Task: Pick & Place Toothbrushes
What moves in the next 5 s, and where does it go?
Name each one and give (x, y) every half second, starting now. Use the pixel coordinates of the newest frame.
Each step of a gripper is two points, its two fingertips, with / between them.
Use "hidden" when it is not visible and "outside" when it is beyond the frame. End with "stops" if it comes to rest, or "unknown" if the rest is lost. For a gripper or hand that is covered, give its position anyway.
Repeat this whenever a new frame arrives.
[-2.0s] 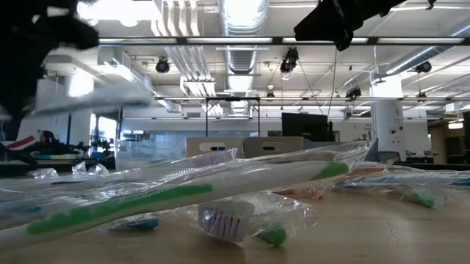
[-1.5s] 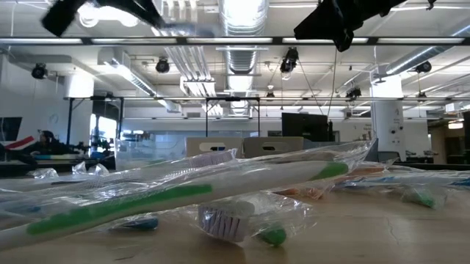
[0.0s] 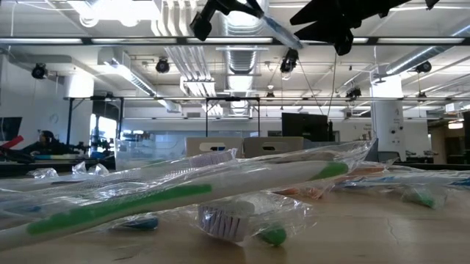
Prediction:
wrapped blue toothbrush: (273, 26) (279, 26) (283, 25) (286, 28) (286, 34) (284, 36) (282, 37) (292, 54) (311, 80) (329, 107) (338, 116)
robot's left gripper: (259, 14)/(258, 15) (265, 11)/(264, 12) (267, 10)/(267, 11) (268, 8)/(267, 9) (269, 4)/(266, 12) (261, 6)/(261, 20) (242, 26)/(245, 31) (199, 40)/(202, 40) (170, 46)/(174, 45) (164, 36)/(168, 35) (164, 42)/(168, 41)
robot's right gripper: (291, 24)/(293, 37) (287, 23)/(290, 39) (280, 18)/(283, 33) (279, 25)/(280, 31) (279, 29)/(280, 31) (279, 29)/(280, 30) (281, 35)/(281, 36) (285, 49)/(285, 50) (300, 81)/(301, 82) (331, 110)/(332, 110) (339, 117)/(339, 117)

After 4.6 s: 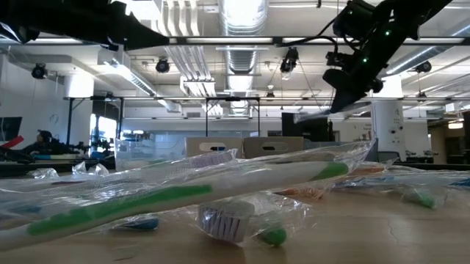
wrapped blue toothbrush: (333, 112) (338, 117) (341, 124) (343, 133) hidden hidden hidden hidden hidden hidden hidden
robot's right gripper: (333, 113)/(333, 113) (341, 118)/(341, 118) (339, 128)/(340, 128) (339, 139)/(339, 139) (338, 147)/(339, 147) (342, 154)/(342, 153) (342, 155)/(343, 153) (338, 143)/(341, 140) (335, 110)/(341, 109) (312, 69)/(315, 70) (312, 43)/(312, 44)

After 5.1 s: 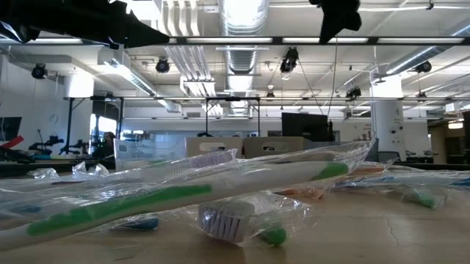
wrapped purple toothbrush: (413, 172) (413, 172) (413, 172) (413, 172) (413, 172) (413, 172) (413, 172) (418, 172) (398, 145) (360, 107) (329, 93)
robot's right gripper: (322, 45)/(322, 45) (357, 45)/(357, 45) (391, 93)/(390, 93) (393, 123)/(392, 123) (391, 131)/(387, 131) (406, 149)/(390, 151) (414, 173)/(403, 175) (428, 181)/(425, 182) (425, 160)/(422, 161) (355, 108)/(353, 107) (306, 67)/(306, 67)

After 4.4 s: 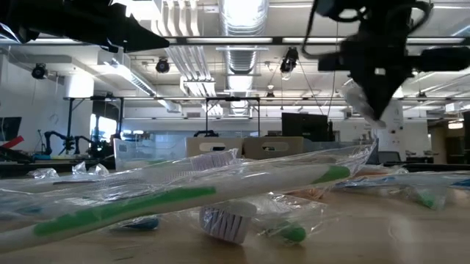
wrapped purple toothbrush: (366, 109) (335, 96) (304, 82) (277, 76) (269, 101) (269, 121) (272, 131) (272, 147) (274, 148) hidden hidden
robot's right gripper: (375, 120)/(372, 119) (310, 69)/(310, 68) (295, 61)/(296, 61) (282, 82)/(283, 82) (272, 104)/(272, 104) (269, 121)/(270, 121) (270, 131)/(271, 131) (271, 144)/(272, 145) (274, 148)/(275, 148) (273, 155)/(274, 155) (275, 159)/(276, 159)

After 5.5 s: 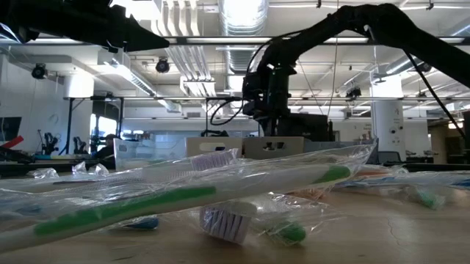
robot's left gripper: (164, 43)/(168, 43) (164, 44)/(168, 44) (164, 45)/(167, 45) (164, 46)/(167, 46) (164, 46)/(167, 46) (164, 46)/(167, 47) (164, 48)/(167, 49) (164, 48)/(167, 49) (164, 49)/(167, 50) (163, 52)/(166, 53) (163, 52)/(166, 54)
robot's right gripper: (269, 146)/(278, 148) (266, 119)/(276, 123) (262, 110)/(266, 111) (261, 64)/(261, 64) (275, 39)/(275, 39) (275, 14)/(275, 14) (321, 23)/(321, 23) (357, 84)/(356, 84) (351, 116)/(351, 116) (354, 131)/(348, 130) (361, 155)/(345, 149)

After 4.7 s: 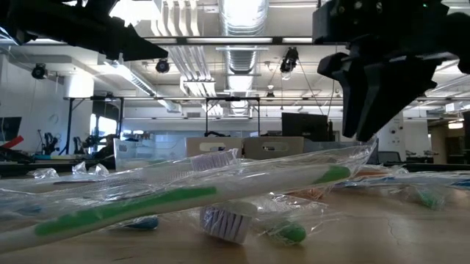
wrapped orange toothbrush: (335, 177) (335, 177) (335, 177) (329, 175) (317, 137) (296, 72) (283, 47) (269, 22) (258, 1) stops
robot's left gripper: (163, 52)/(166, 53) (163, 52)/(166, 53) (163, 52)/(166, 54) (163, 52)/(166, 54) (163, 52)/(166, 54) (163, 53)/(166, 55) (163, 54)/(166, 54) (170, 26)/(169, 19) outside outside outside
robot's right gripper: (360, 141)/(348, 138) (366, 162)/(350, 155) (369, 179)/(357, 172) (364, 181)/(360, 179) (357, 140)/(355, 140) (337, 91)/(336, 92) (300, 62)/(299, 62) (272, 23)/(272, 23) outside outside outside

